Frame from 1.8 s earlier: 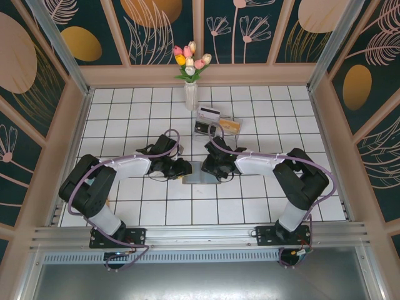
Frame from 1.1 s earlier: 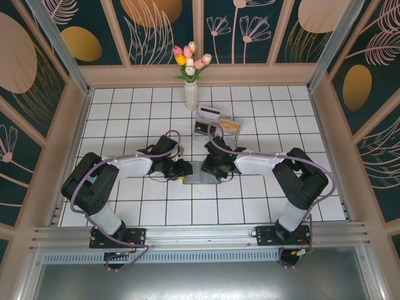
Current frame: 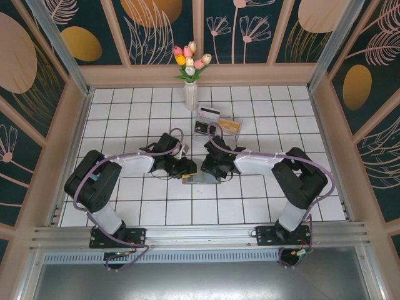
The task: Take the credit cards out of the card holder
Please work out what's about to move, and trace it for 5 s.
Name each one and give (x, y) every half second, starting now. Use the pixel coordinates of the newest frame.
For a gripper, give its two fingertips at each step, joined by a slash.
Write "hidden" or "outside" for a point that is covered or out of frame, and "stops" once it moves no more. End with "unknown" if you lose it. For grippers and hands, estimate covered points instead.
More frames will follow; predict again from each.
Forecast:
robot's left gripper: (192, 174)/(197, 172) (198, 170)/(203, 168) (208, 172)/(213, 171) (198, 164)/(203, 163) (187, 170)/(191, 169) (186, 174)/(192, 172) (188, 175)/(194, 173) (193, 174)/(198, 172) (202, 169)/(207, 167) (208, 169)/(215, 167) (205, 171)/(208, 170)
robot's right gripper: (205, 169)/(210, 171) (211, 160)/(216, 162) (219, 158)/(224, 161) (217, 164)/(222, 167) (210, 167)/(215, 169) (210, 168)/(215, 170) (210, 168)/(215, 170) (210, 168)/(214, 170) (216, 160)/(220, 163) (222, 157)/(227, 160) (218, 163)/(222, 165)

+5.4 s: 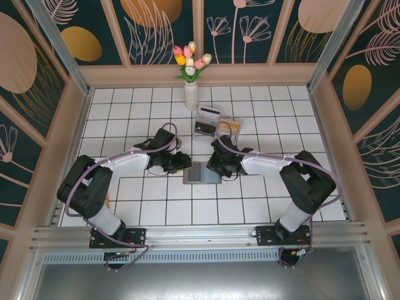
black credit card: (194, 172) (194, 172) (194, 172) (194, 172) (195, 172) (198, 171) (201, 170) (203, 170) (205, 170) (207, 171) (208, 172)
robot's left gripper: (185, 168)/(191, 166) (186, 173)/(192, 170) (186, 174)/(192, 172) (187, 174)/(192, 172) (188, 173)/(193, 171) (194, 171)/(199, 169) (200, 171)/(204, 169) (204, 169)/(208, 167) (200, 167)/(203, 166) (197, 171)/(201, 169) (199, 171)/(202, 169)

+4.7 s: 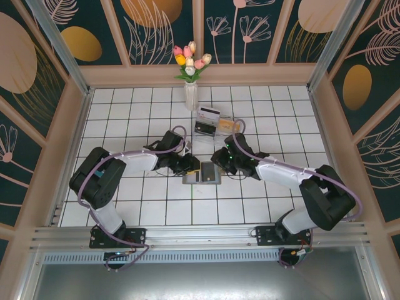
black credit card: (208, 172) (209, 172) (209, 172) (209, 172) (209, 172) (205, 172) (199, 170) stops
robot's left gripper: (197, 170)/(200, 169) (200, 172)/(203, 170) (200, 173)/(203, 171) (200, 173)/(203, 172) (202, 173)/(204, 172) (201, 172)/(201, 172) (194, 168)/(194, 167) (192, 165)/(192, 165) (192, 165)/(192, 165) (194, 166)/(195, 166) (195, 168)/(195, 167)
robot's right gripper: (214, 159)/(217, 162) (214, 166)/(216, 167) (215, 168)/(217, 169) (215, 169)/(217, 170) (215, 169)/(217, 170) (215, 169)/(217, 170) (215, 168)/(217, 169) (207, 162)/(209, 163) (206, 167)/(207, 168) stops

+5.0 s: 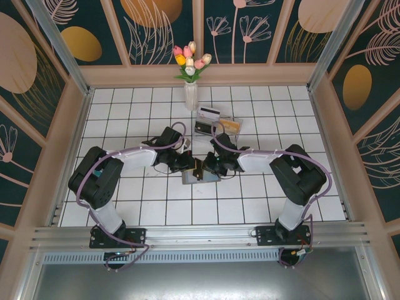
grey card holder with blue sleeves: (201, 171) (194, 170) stops
black credit card: (198, 169) (184, 156) (193, 131) (200, 117) (200, 113) (202, 107) (197, 112) (201, 123) (204, 125) stops
white credit card with black stripe: (194, 172) (187, 170) stops
robot's left gripper: (195, 168)/(195, 167) (182, 159)/(183, 159) (185, 137)/(185, 137) (197, 114)/(197, 114) (193, 117)/(194, 116) (166, 125)/(179, 114) (143, 134)/(160, 125) (142, 137)/(160, 129) (143, 138)/(161, 130) stops
robot's right gripper: (204, 168)/(206, 169) (203, 154)/(208, 157) (204, 131)/(212, 139) (203, 116)/(204, 120) (203, 115)/(203, 115) (207, 108)/(207, 108) (199, 108)/(200, 108) (202, 123)/(202, 122) (205, 123)/(205, 123) (208, 127)/(208, 126) (208, 125)/(208, 124)

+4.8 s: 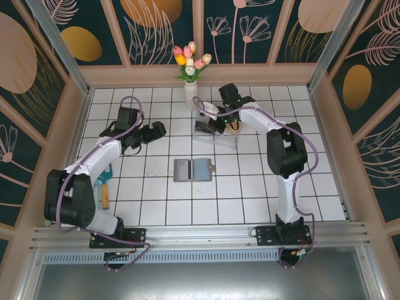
white credit card with black stripe: (186, 170) (186, 170) (186, 170) (186, 170) (186, 170) (186, 170) (186, 170) (186, 170) (189, 170) (193, 165) (197, 154)
robot's left gripper: (144, 139)/(162, 131) (146, 139)/(163, 131) (147, 142)/(164, 134) (159, 153)/(175, 145) (173, 158)/(183, 152) (178, 167)/(181, 165) (178, 169)/(180, 168) (178, 170)/(180, 169) (177, 170)/(179, 169) (177, 170)/(180, 168) (182, 162)/(189, 158)
robot's right gripper: (208, 126)/(208, 125) (207, 124)/(208, 121) (206, 114)/(208, 112) (204, 137)/(208, 137) (196, 157)/(202, 159) (193, 167)/(196, 169) (191, 167)/(194, 168) (190, 168)/(193, 169) (192, 168)/(192, 168) (198, 167)/(198, 167) (203, 164)/(203, 164)

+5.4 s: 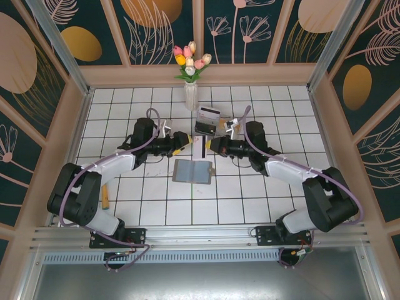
white credit card with black stripe: (199, 147) (197, 140) (195, 134) (202, 119) (209, 103) (209, 107) (209, 108) (209, 112) stops
robot's left gripper: (184, 147)/(191, 141) (192, 134)/(193, 133) (191, 126)/(191, 126) (174, 131)/(184, 121) (160, 144)/(176, 134) (159, 146)/(176, 137) (159, 147)/(176, 139) stops
robot's right gripper: (206, 145)/(206, 145) (202, 139)/(202, 139) (198, 134)/(199, 135) (207, 117)/(207, 117) (213, 104)/(214, 104) (214, 107)/(214, 107) (213, 108)/(213, 107) (214, 112)/(214, 111) (213, 110)/(214, 108) (212, 111)/(214, 107) (210, 103)/(212, 100)

